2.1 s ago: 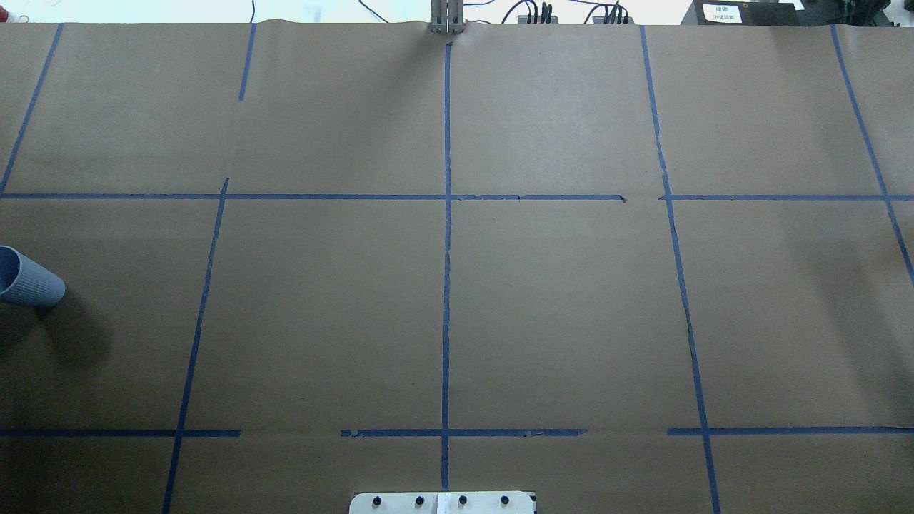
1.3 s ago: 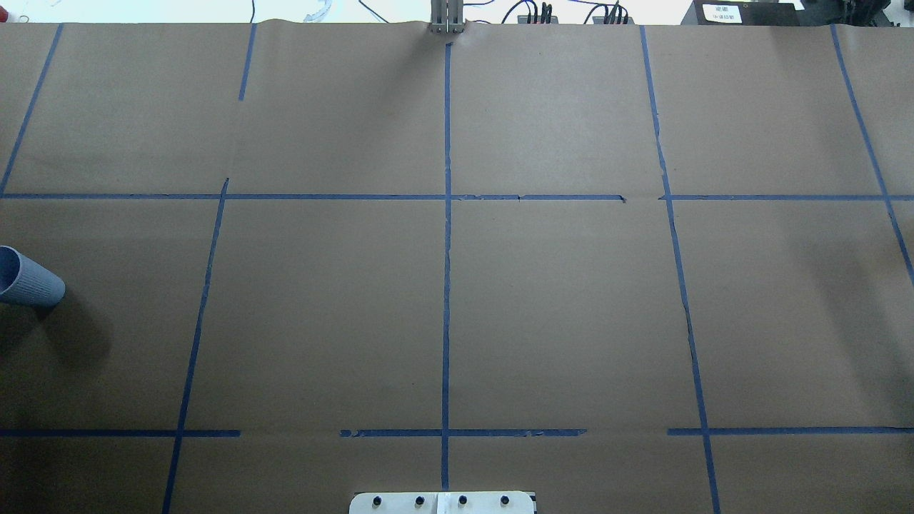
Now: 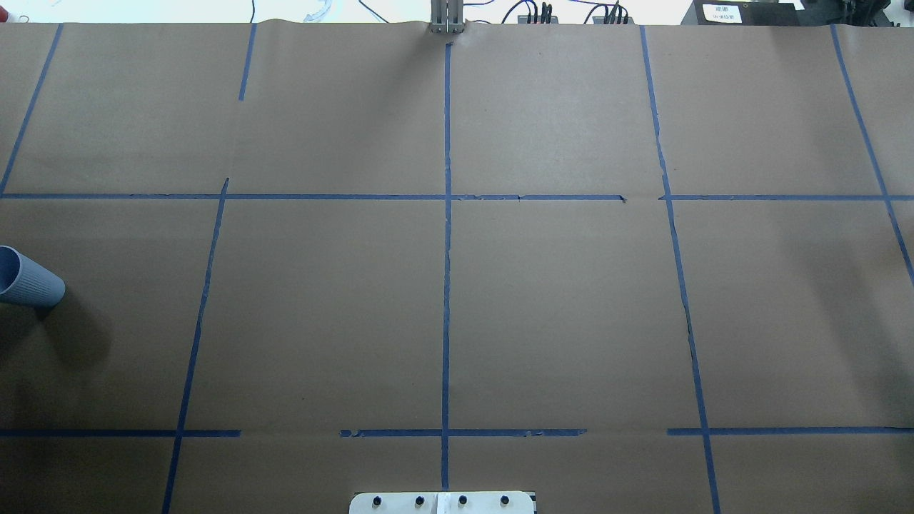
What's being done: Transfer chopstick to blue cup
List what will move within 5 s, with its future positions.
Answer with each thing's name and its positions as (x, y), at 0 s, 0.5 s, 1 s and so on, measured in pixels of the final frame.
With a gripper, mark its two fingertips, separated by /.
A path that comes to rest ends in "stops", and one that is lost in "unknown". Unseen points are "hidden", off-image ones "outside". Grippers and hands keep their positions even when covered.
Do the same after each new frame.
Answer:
blue cup: (27, 278) (27, 278) (29, 277) (100, 250) (288, 236) (422, 250) (457, 261) (456, 269) stops
robot's left gripper: outside outside outside/(11, 280) (58, 246)/(60, 245) (268, 243)/(270, 242) (403, 255)/(405, 255) (430, 270)/(433, 269) (425, 278)/(435, 276) (396, 251)/(448, 239) (264, 216)/(335, 211) (148, 210)/(223, 215)

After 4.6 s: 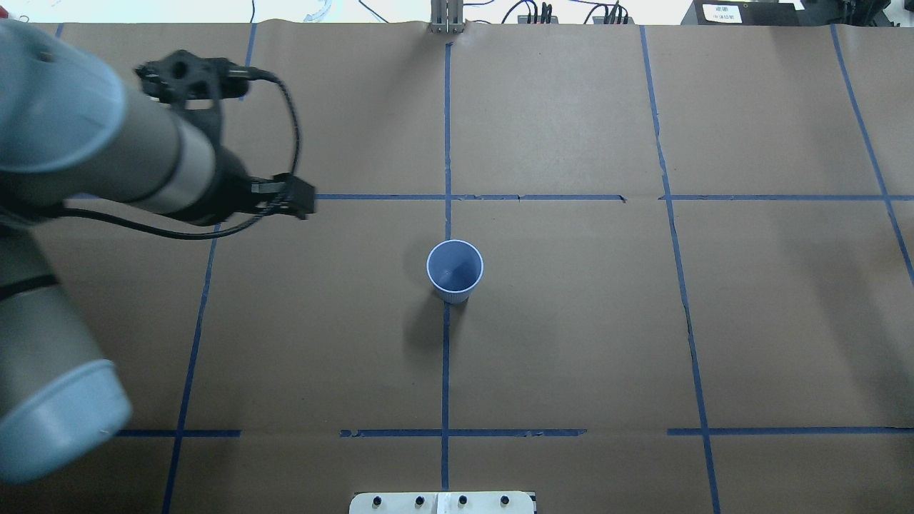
pink chopstick: hidden hidden hidden hidden hidden hidden hidden hidden hidden (798, 160) (599, 213)
robot's left gripper: (231, 213)/(304, 211) (142, 211)/(217, 216) (135, 212)/(210, 218) (134, 212)/(209, 217) (133, 213)/(209, 218) (135, 214)/(210, 218) (137, 216)/(212, 219) (138, 216)/(213, 218) (137, 217)/(212, 218) (139, 220)/(213, 221) (142, 222)/(217, 223)
robot's right gripper: outside outside outside outside outside outside outside outside outside (799, 175)/(804, 178) (602, 223)/(607, 226)

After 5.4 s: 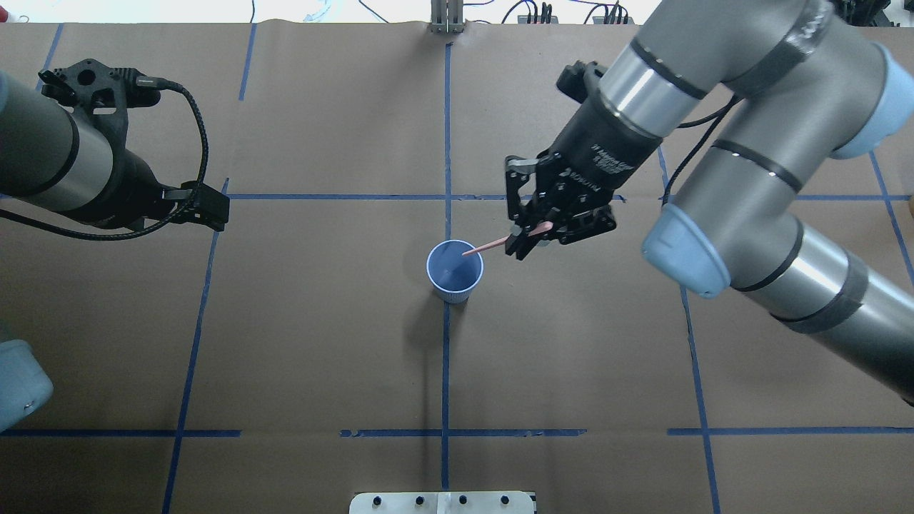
pink chopstick: (507, 240) (476, 250) (468, 268) (459, 290) stops
robot's left gripper: (145, 223)/(219, 222) (146, 223)/(220, 222) (146, 223)/(220, 222) (145, 223)/(219, 222) (109, 235)/(184, 240) (31, 224)/(104, 242) outside outside outside outside outside
robot's right gripper: (509, 250)/(515, 253) (470, 264)/(476, 267) (465, 269)/(472, 272) (462, 228)/(513, 252) (622, 129)/(676, 164) (813, 134)/(868, 148) outside outside outside outside outside

